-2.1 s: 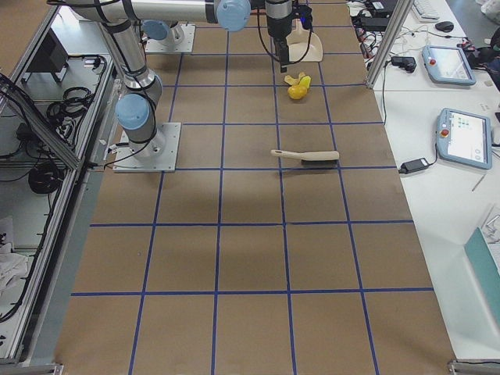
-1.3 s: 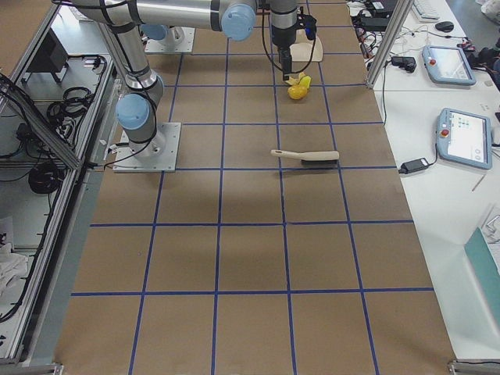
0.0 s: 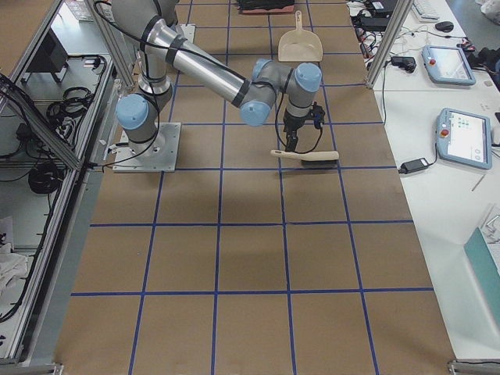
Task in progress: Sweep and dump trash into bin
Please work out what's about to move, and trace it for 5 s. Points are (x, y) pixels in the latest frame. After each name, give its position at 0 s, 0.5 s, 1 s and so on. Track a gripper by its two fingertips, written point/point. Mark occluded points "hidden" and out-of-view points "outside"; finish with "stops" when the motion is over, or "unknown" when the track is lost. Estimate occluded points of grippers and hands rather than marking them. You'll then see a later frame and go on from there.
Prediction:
beige hand brush with dark bristles: (309, 157) (309, 157) (310, 157) (311, 156) (312, 155) (311, 140) (309, 125) (301, 113) (295, 104) (293, 101) (292, 99)
robot's left gripper: outside outside/(293, 6) (311, 9)/(297, 15) (313, 15)/(297, 19) (312, 19)/(296, 21) (309, 22)/(294, 23) (306, 23)/(292, 24) (305, 25)/(294, 25) stops
robot's right gripper: (287, 131)/(288, 150) (281, 144)/(282, 162) (279, 148)/(281, 164) (280, 154)/(281, 160) (282, 153)/(283, 158) (284, 140)/(285, 145) (280, 122)/(281, 125) (272, 106)/(272, 109) (267, 98)/(267, 101) (266, 94)/(265, 97) (266, 94)/(265, 97)

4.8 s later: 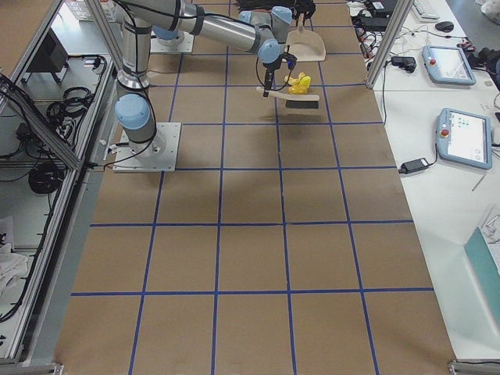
beige hand brush with dark bristles: (292, 98) (292, 99) (292, 99) (290, 99) (287, 96) (285, 93) (286, 88) (285, 84) (285, 80) (287, 75) (288, 70)
round yellow toy fruit: (297, 92) (297, 92) (297, 92) (297, 92) (297, 89) (297, 87) (297, 83) (297, 79) (296, 74) (297, 70) (298, 65)
small yellow sponge: (305, 82) (305, 82) (305, 82) (305, 82) (306, 80) (307, 79) (307, 75) (307, 72) (306, 69) (307, 64) (307, 59)
tan toy croissant: (294, 79) (294, 79) (294, 79) (294, 79) (293, 78) (293, 78) (293, 76) (293, 73) (292, 70) (293, 66) (294, 61)
robot's right gripper: (266, 94)/(265, 97) (266, 94)/(265, 97) (265, 95)/(265, 97) (263, 94)/(263, 97) (262, 89)/(261, 92) (259, 88)/(259, 91) (261, 84)/(260, 87) (259, 78)/(259, 81) (259, 72)/(257, 75) (261, 68)/(259, 71) (262, 63)/(261, 66)

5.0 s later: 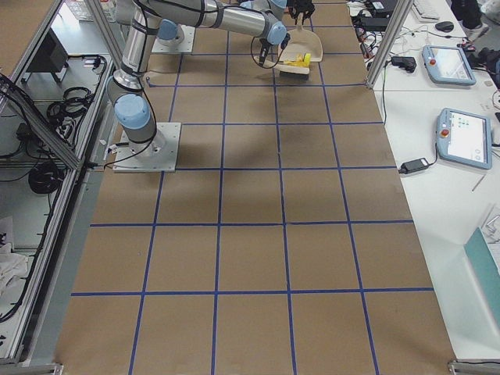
beige hand brush with dark bristles: (288, 70) (289, 64) (288, 55) (288, 48) (287, 43) (287, 43) (287, 42) (291, 49) (295, 58) (296, 82) (296, 107)
beige dustpan: (300, 44) (300, 44) (301, 43) (301, 42) (301, 41) (301, 40) (301, 39) (300, 35) (300, 30) hidden hidden
round yellow toy fruit: (298, 66) (299, 60) (301, 51) (302, 45) (303, 41) (304, 41) (304, 41) (304, 38) (304, 34) hidden hidden
small yellow sponge: (307, 59) (308, 53) (308, 45) (307, 41) (307, 37) (307, 36) (306, 35) (306, 31) (305, 26) hidden hidden
tan toy croissant: (294, 62) (295, 55) (295, 47) (296, 41) (297, 37) (297, 37) (297, 36) (297, 32) (296, 27) hidden hidden
robot's left gripper: (302, 25)/(296, 25) (302, 24)/(296, 24) (302, 23)/(297, 23) (302, 23)/(297, 23) (302, 22)/(297, 22) (302, 21)/(296, 21) (302, 20)/(296, 20) (302, 18)/(296, 18) (300, 10)/(294, 10) outside outside
robot's right gripper: (262, 63)/(261, 66) (264, 57)/(263, 60) (264, 49)/(263, 52) (264, 40)/(263, 44) (263, 36)/(262, 40) (263, 36)/(262, 40) (264, 34)/(263, 38) (262, 36)/(261, 40) (268, 50)/(267, 54) (271, 71)/(270, 75) (270, 97)/(270, 101)

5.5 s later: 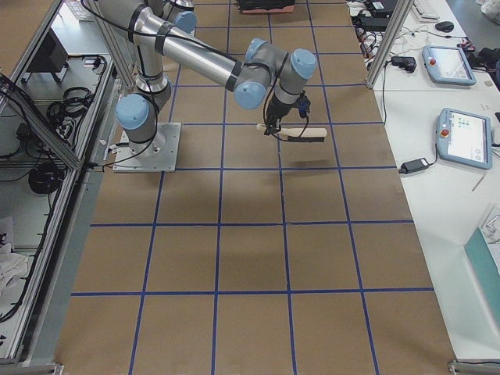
beige hand brush with dark bristles: (297, 134) (300, 149) (302, 156) (302, 156) (301, 157) (299, 159) (298, 161) (298, 162) (298, 162) (299, 166) (300, 182)
robot's left gripper: outside outside outside outside outside outside outside outside (301, 7)/(295, 7) (302, 20)/(296, 20) (304, 26)/(298, 26)
robot's right gripper: (266, 130)/(266, 135) (270, 149)/(271, 155) (273, 153)/(273, 158) (272, 153)/(273, 158) (272, 153)/(272, 159) (272, 149)/(273, 162) (272, 147)/(274, 163) (273, 147)/(275, 163) (281, 141)/(283, 158) (281, 115)/(284, 134) (274, 96)/(276, 113)

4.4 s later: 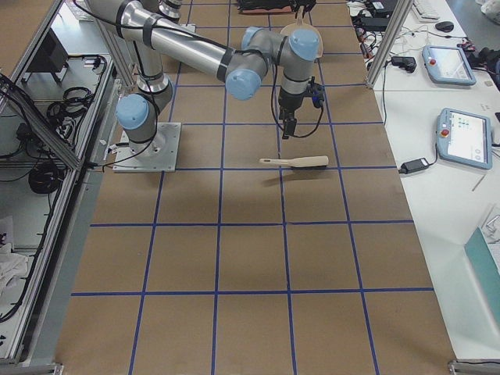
beige hand brush with dark bristles: (298, 162) (300, 179) (302, 196) (302, 201) stops
robot's left gripper: (302, 18)/(296, 18) (303, 26)/(298, 26) (303, 27)/(297, 27) (302, 26)/(296, 26) (302, 26)/(295, 25) (305, 22)/(295, 22) (308, 18)/(296, 18) (309, 17)/(295, 17) (308, 7)/(293, 8) outside outside
robot's right gripper: (282, 121)/(285, 139) (275, 98)/(277, 115) (274, 82)/(275, 98) (275, 64)/(274, 80) (273, 58)/(272, 74) stops

